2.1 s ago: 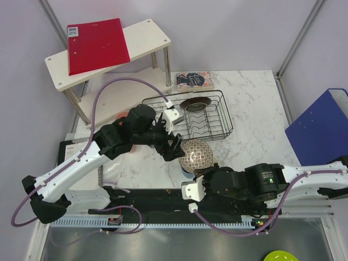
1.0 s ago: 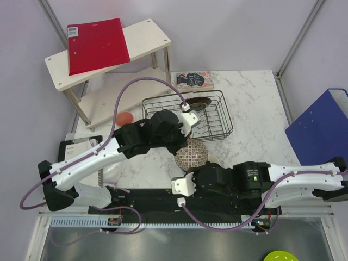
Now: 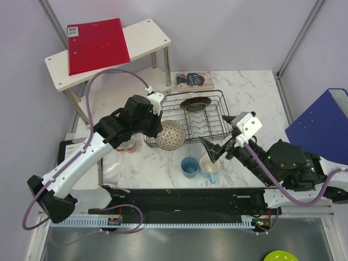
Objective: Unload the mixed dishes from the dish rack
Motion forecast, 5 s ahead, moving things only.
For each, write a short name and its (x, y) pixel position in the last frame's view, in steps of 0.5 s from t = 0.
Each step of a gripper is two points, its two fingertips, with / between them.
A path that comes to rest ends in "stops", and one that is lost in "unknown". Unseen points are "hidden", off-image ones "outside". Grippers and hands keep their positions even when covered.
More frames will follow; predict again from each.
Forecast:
brown patterned bowl: (170, 135) (165, 158) (165, 165) (164, 166) stops
robot's left gripper: (161, 129)/(161, 129) (156, 155)/(156, 155) (157, 161)/(157, 161) (154, 164)/(154, 164) (149, 159)/(161, 159) (151, 136)/(166, 136) (149, 136)/(165, 136) (148, 138)/(164, 137) (153, 131)/(169, 132) (171, 94)/(185, 104) (176, 97)/(183, 110)
robot's right gripper: (198, 136)/(220, 116) (205, 133)/(229, 124) (195, 142)/(217, 133) (203, 143)/(224, 134) (201, 144)/(222, 135) (211, 122)/(234, 122) (200, 76)/(217, 85) (204, 88)/(210, 91) (207, 94)/(212, 98) (217, 91)/(225, 97) (221, 105)/(229, 111)

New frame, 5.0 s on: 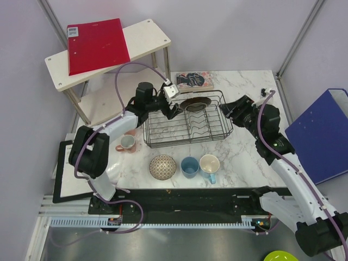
red floral plate: (196, 103) (196, 103) (196, 103) (196, 103) (196, 103) (195, 103) (195, 99) (188, 86) (192, 81) (186, 96) (187, 112)
robot's left gripper: (176, 97)/(183, 110) (183, 95)/(187, 108) (188, 98)/(189, 102) (188, 101)/(189, 106) (188, 105)/(189, 107) (188, 105)/(188, 107) (188, 99)/(188, 101) (186, 87)/(186, 88) (191, 81)/(192, 82) (198, 115)/(198, 116) (194, 122)/(194, 122)
robot's right gripper: (221, 105)/(229, 111) (217, 116)/(226, 121) (216, 121)/(224, 126) (214, 124)/(223, 128) (213, 125)/(221, 130) (213, 125)/(221, 130) (213, 128)/(221, 132) (213, 129)/(221, 134) (215, 125)/(223, 129) (228, 101)/(237, 106) (221, 102)/(233, 107)

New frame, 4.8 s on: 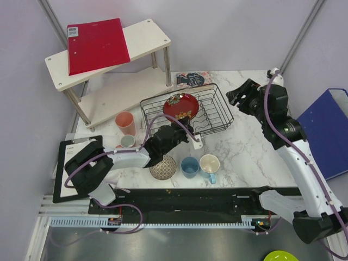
red floral plate: (181, 107) (199, 121) (200, 124) (201, 127) (203, 125) (229, 108) (246, 102) (246, 111) stops
robot's left gripper: (190, 117)/(190, 118) (207, 134)/(207, 135) (207, 138)/(207, 139) (207, 141)/(207, 141) (201, 124)/(207, 138) (171, 102)/(189, 114) (162, 123)/(181, 131) (162, 136)/(180, 143) (163, 141)/(180, 148) (163, 142)/(181, 149) (168, 146)/(186, 152)
robot's right gripper: (228, 94)/(240, 100) (216, 105)/(228, 109) (213, 114)/(219, 115) (212, 119)/(212, 119) (216, 117)/(216, 117) (249, 94)/(249, 94) (267, 101)/(267, 101) (259, 114)/(259, 114) (253, 117)/(258, 125) (255, 110)/(263, 123) (234, 105)/(249, 112)

